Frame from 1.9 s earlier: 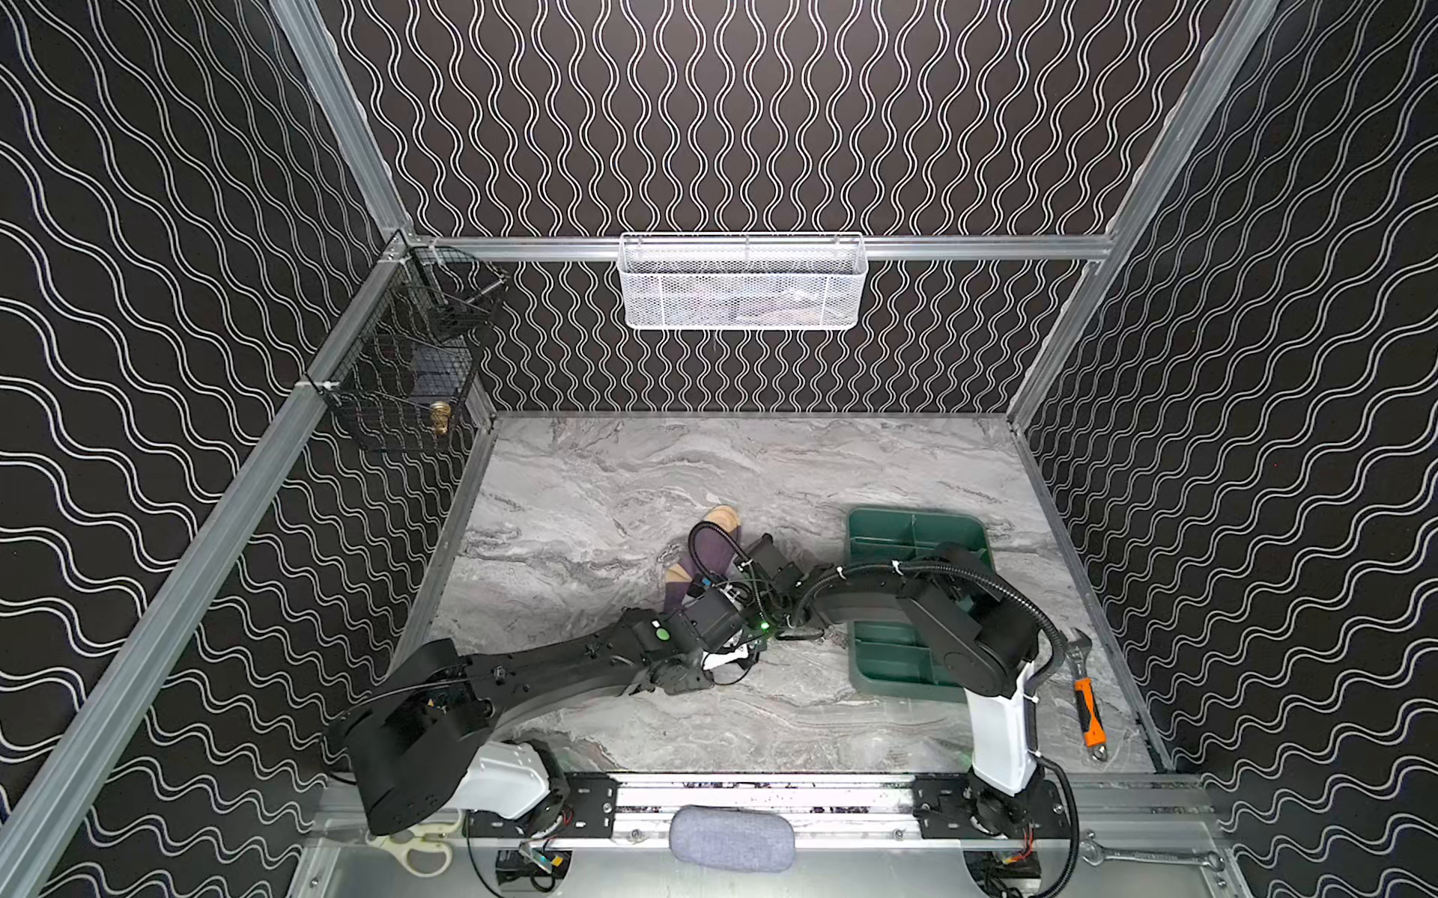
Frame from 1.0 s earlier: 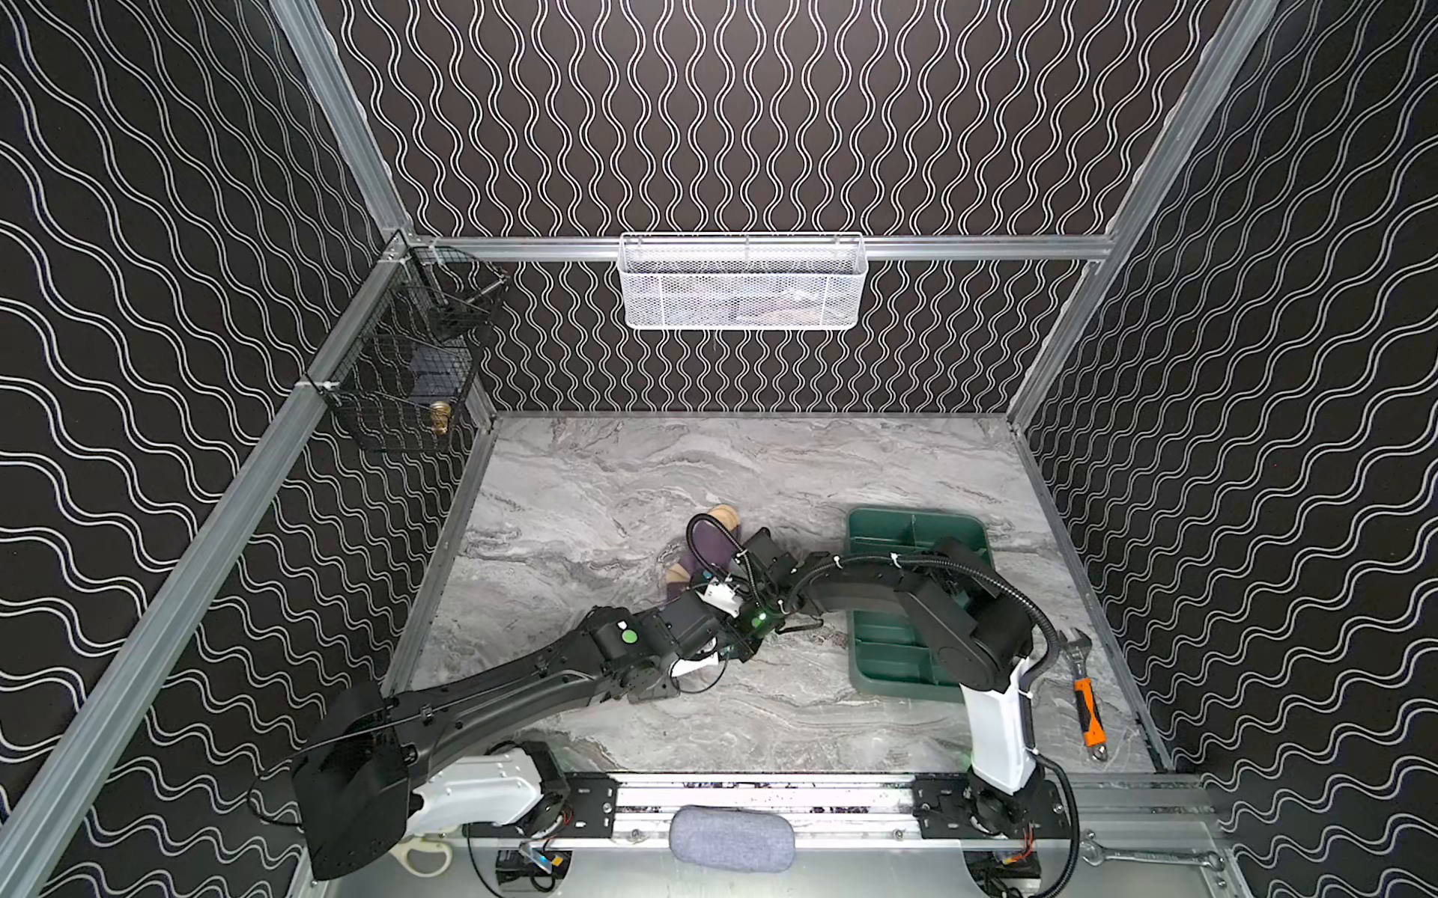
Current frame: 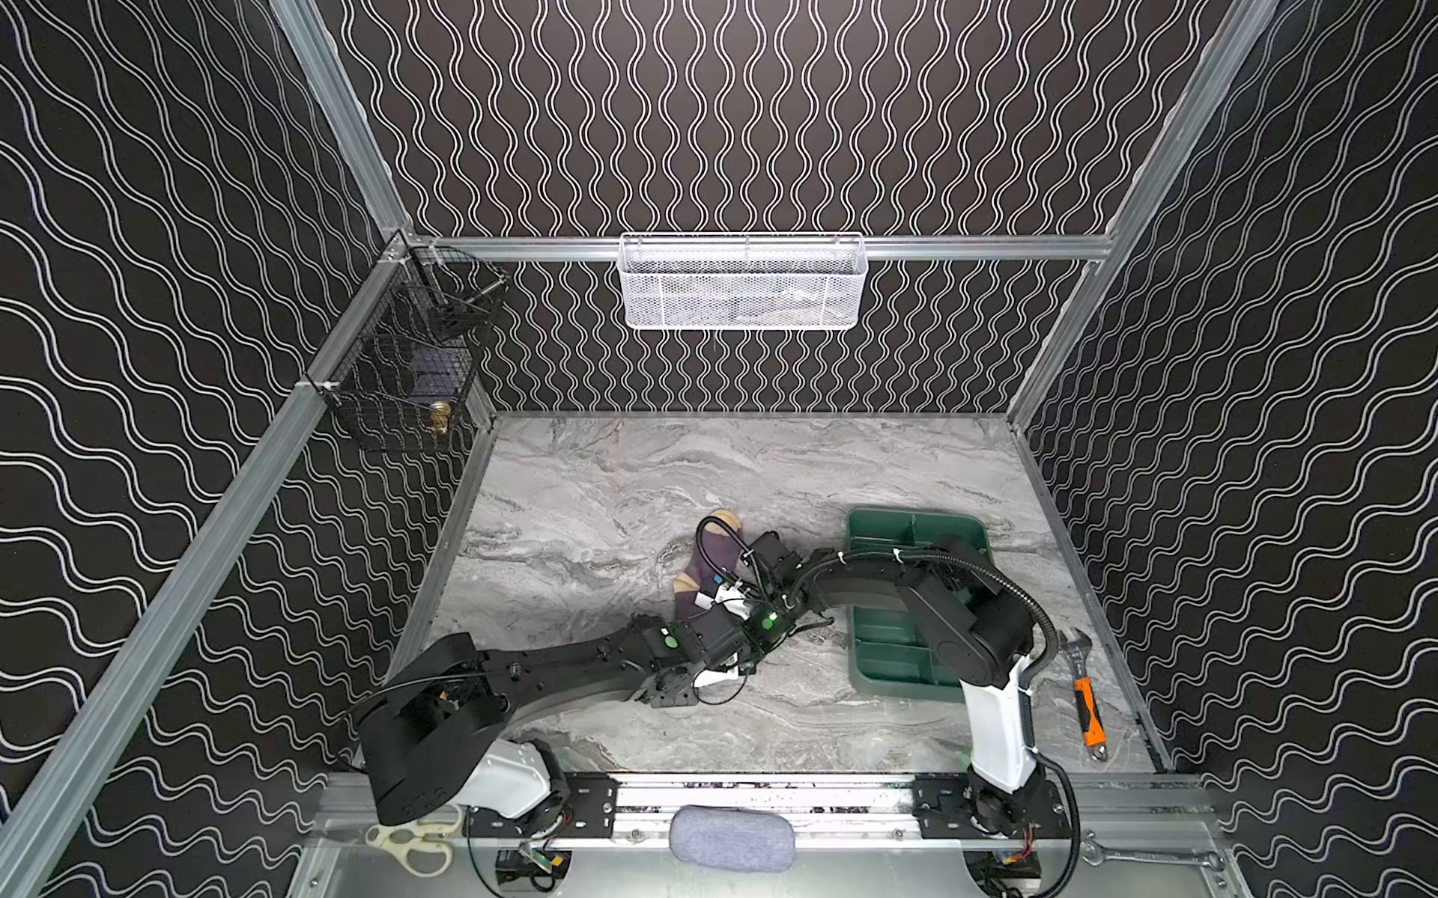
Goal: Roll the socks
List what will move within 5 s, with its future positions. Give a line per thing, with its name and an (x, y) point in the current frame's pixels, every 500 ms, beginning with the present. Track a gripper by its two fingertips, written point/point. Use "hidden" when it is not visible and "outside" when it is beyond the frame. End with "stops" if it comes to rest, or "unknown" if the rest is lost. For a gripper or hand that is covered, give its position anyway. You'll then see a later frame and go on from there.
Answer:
purple sock with tan toe: (710, 579) (711, 585) (713, 592) (715, 597) (716, 597) (732, 595) (738, 598) (746, 604) (750, 613) stops
robot's left gripper: (677, 645)/(679, 683) (688, 623)/(694, 665) (713, 655)/(708, 697) (705, 655)/(702, 697) (709, 670)/(708, 686) (721, 682)/(721, 684) (728, 685)/(728, 688) (730, 688)/(730, 690) (746, 700)/(747, 702) stops
robot's right gripper: (721, 674)/(721, 674) (724, 680)/(724, 680) (725, 681)/(725, 681) (732, 690)/(733, 690) (733, 691)/(733, 691) (746, 677)/(754, 673) (820, 540)/(834, 534) (819, 613)/(828, 595) (782, 722)/(778, 699) (771, 695)/(767, 672) (763, 691)/(762, 688)

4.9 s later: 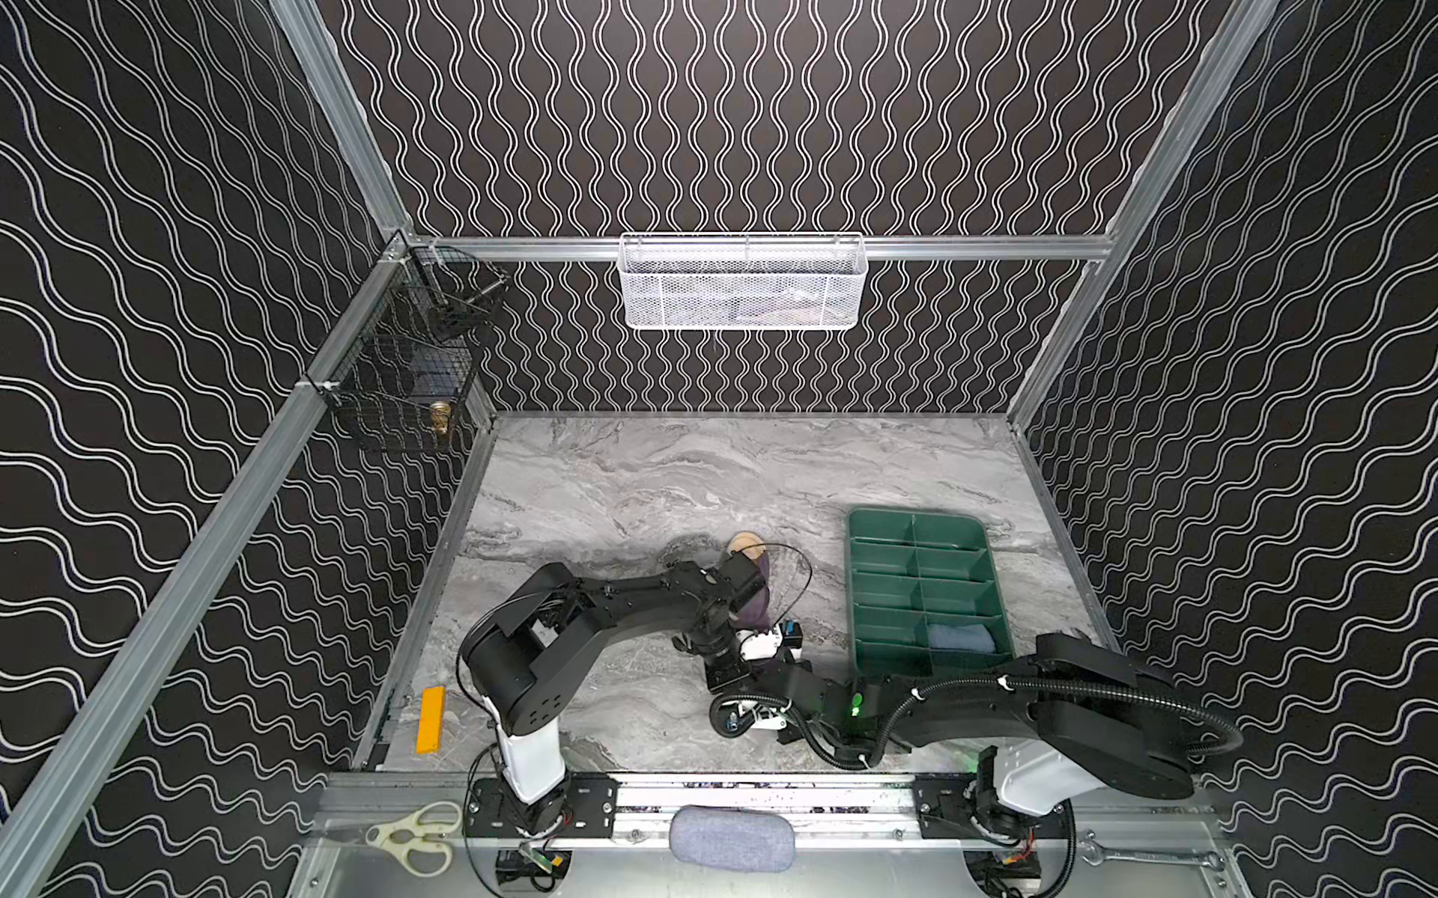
purple sock with tan toe: (750, 613) (757, 629) (753, 640) (753, 635) (755, 633) hidden hidden (759, 624) (763, 626) (762, 653) (759, 662)
robot's left gripper: (747, 700)/(747, 702) (702, 634)/(717, 674) (610, 539)/(654, 572) (675, 584)/(692, 633) (724, 670)/(719, 720) (731, 688)/(731, 734) (740, 703)/(740, 715) (740, 706)/(740, 710) (741, 705)/(741, 708) (748, 736)/(749, 738) (745, 744)/(747, 745)
robot's right gripper: (762, 686)/(762, 686) (766, 725)/(765, 722) (754, 724)/(754, 721) (755, 707)/(755, 705) (759, 715)/(759, 713) (757, 714)/(757, 713) (757, 715)/(757, 713) (767, 700)/(768, 687) (824, 580)/(838, 561) (841, 612)/(853, 588) (801, 739)/(794, 709)

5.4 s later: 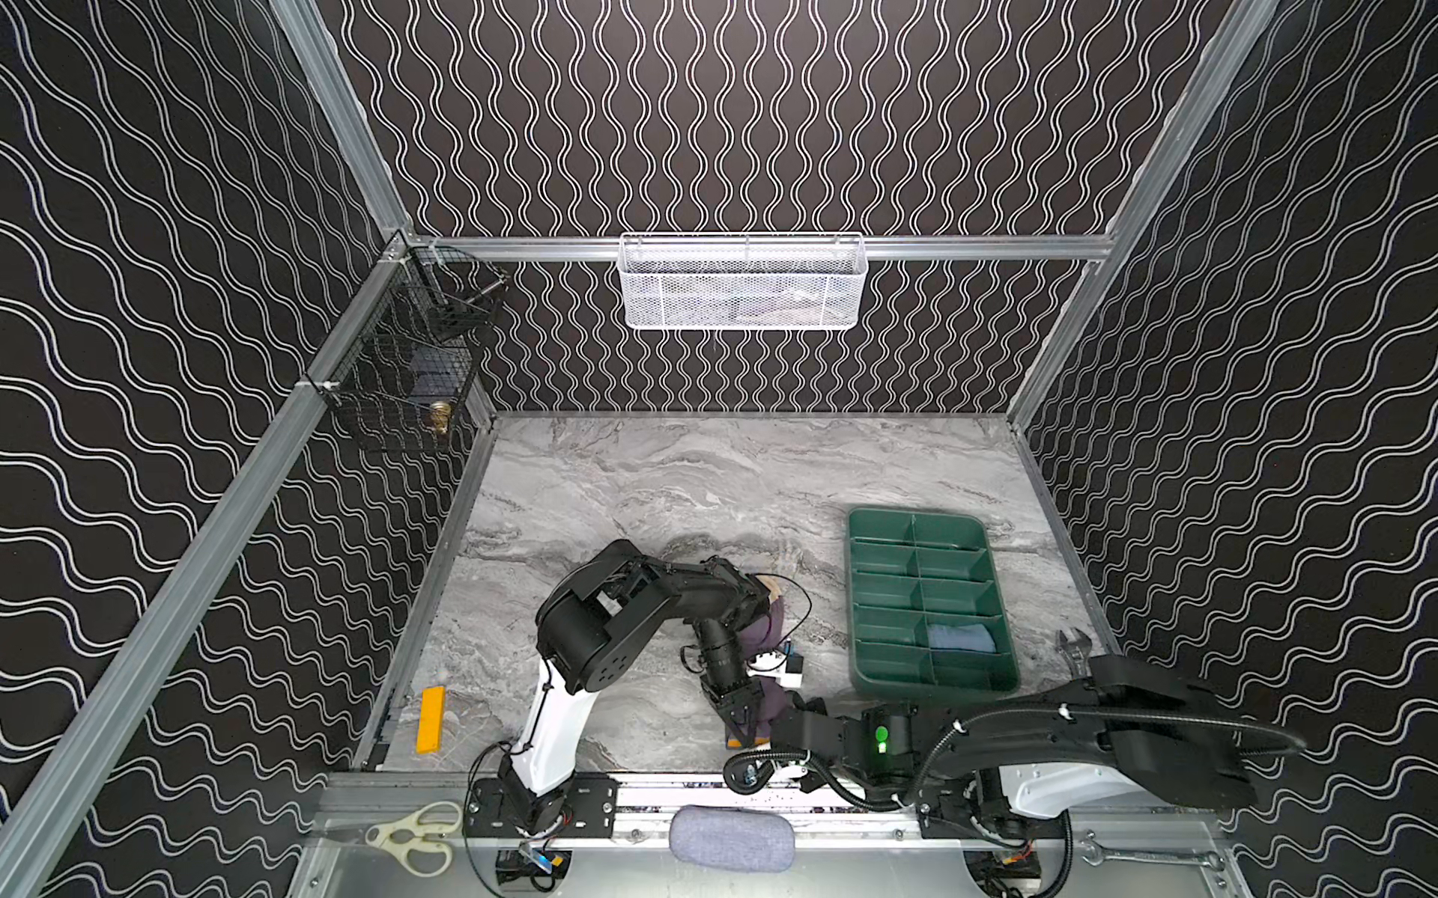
purple sock with tan toe: (759, 662) (759, 665) (755, 665) (751, 663) hidden hidden hidden (768, 633) (772, 640) (768, 669) (766, 676)
robot's left gripper: (745, 743)/(746, 745) (733, 714)/(741, 732) (668, 550)/(693, 587) (631, 548)/(662, 592) (721, 647)/(716, 698) (743, 687)/(734, 735) (742, 712)/(741, 717) (746, 707)/(746, 711) (747, 706)/(748, 710) (759, 735)/(761, 737) (759, 740)/(761, 741)
robot's right gripper: (779, 744)/(773, 722) (763, 728)/(763, 725) (760, 730)/(759, 727) (756, 727)/(756, 725) (761, 720)/(761, 719) (763, 718)/(764, 717) (763, 717)/(763, 716) (770, 668)/(771, 647) (856, 494)/(892, 471) (831, 643)/(844, 606) (807, 758)/(799, 727)

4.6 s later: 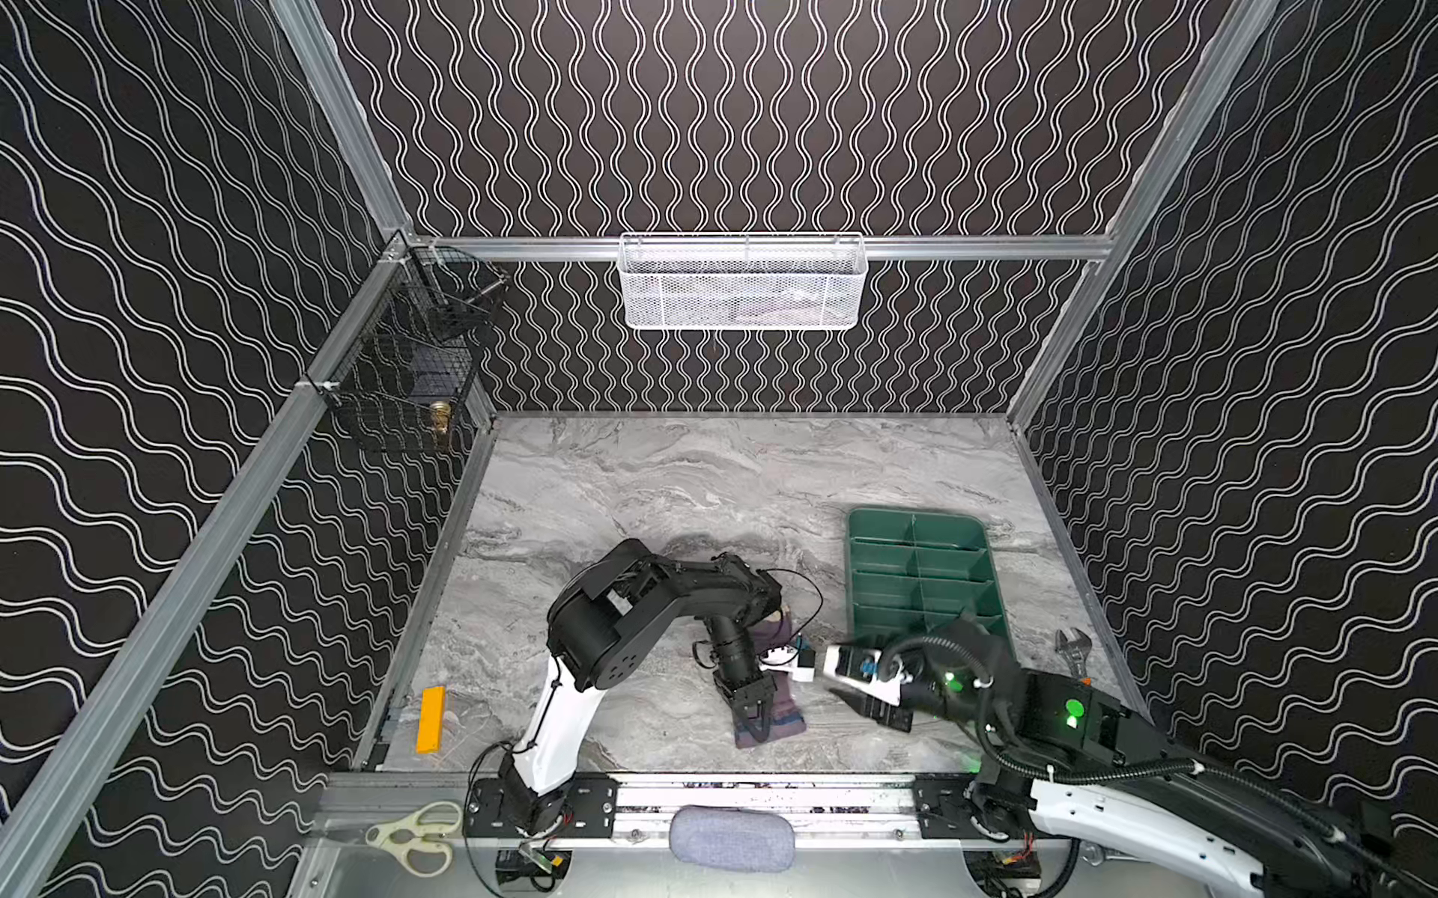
robot's left gripper: (759, 738)/(761, 740) (759, 740)/(761, 741) (759, 740)/(760, 741) (735, 702)/(743, 720) (726, 575)/(740, 601) (672, 573)/(691, 614) (734, 650)/(735, 693) (747, 706)/(741, 745) (756, 722)/(754, 738) (759, 720)/(759, 725) (771, 713)/(772, 718)
robot's right gripper: (827, 681)/(834, 644) (801, 754)/(794, 725) (777, 732)/(774, 717) (767, 731)/(766, 726) (781, 734)/(780, 729) (787, 735)/(787, 730) (785, 737)/(785, 734) (782, 742)/(782, 739) (782, 741)/(782, 739) (784, 714)/(784, 692) (813, 579)/(832, 546)

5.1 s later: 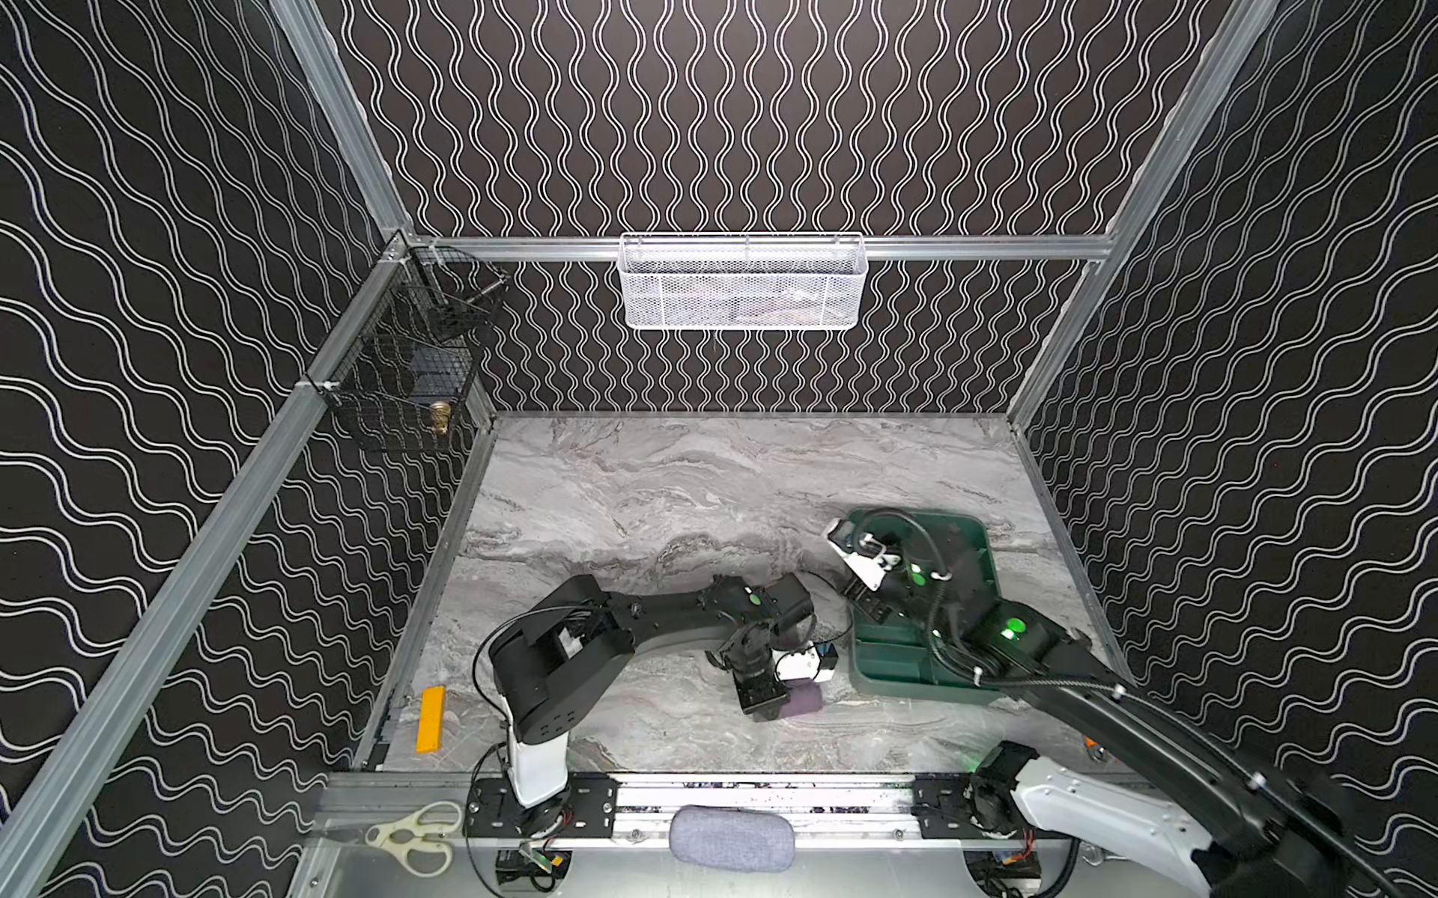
robot's left gripper: (770, 713)/(771, 717) (772, 712)/(773, 715) (774, 713)/(776, 716) (773, 712)/(775, 714) (750, 655)/(760, 679) (665, 562)/(691, 602) (677, 598)/(690, 645) (742, 674)/(740, 723) (752, 681)/(750, 721) (753, 690)/(753, 695) (755, 703)/(755, 708)
robot's right gripper: (828, 567)/(852, 535) (843, 645)/(853, 610) (801, 721)/(795, 690) (791, 702)/(791, 701) (791, 712)/(790, 708) (787, 706)/(787, 702) (780, 702)/(781, 699) (775, 701)/(775, 698) (774, 701)/(774, 698) (773, 698)/(774, 684) (786, 578)/(803, 543)

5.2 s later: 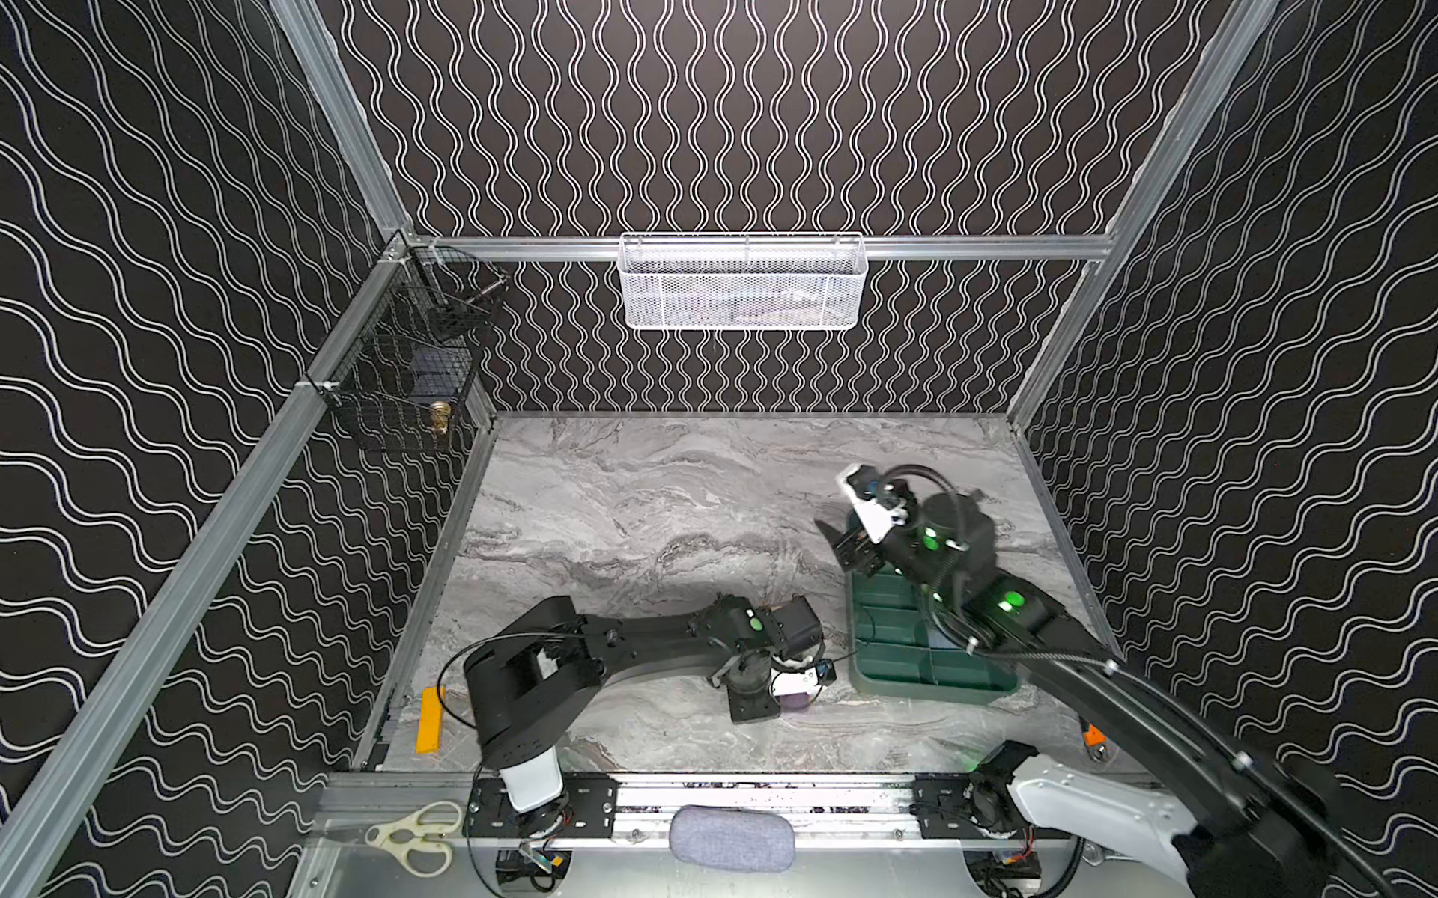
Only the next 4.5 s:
robot's left gripper: (758, 701)/(759, 706) (767, 699)/(769, 703) (774, 710)/(777, 712) (768, 705)/(772, 708) (726, 621)/(744, 652) (645, 554)/(677, 590) (666, 566)/(685, 608) (734, 663)/(728, 710) (758, 677)/(753, 711) (757, 679)/(757, 683)
robot's right gripper: (817, 520)/(858, 483) (841, 634)/(854, 589) (810, 723)/(803, 688) (787, 703)/(787, 699) (782, 706)/(782, 700) (781, 704)/(780, 699) (771, 694)/(771, 689) stops

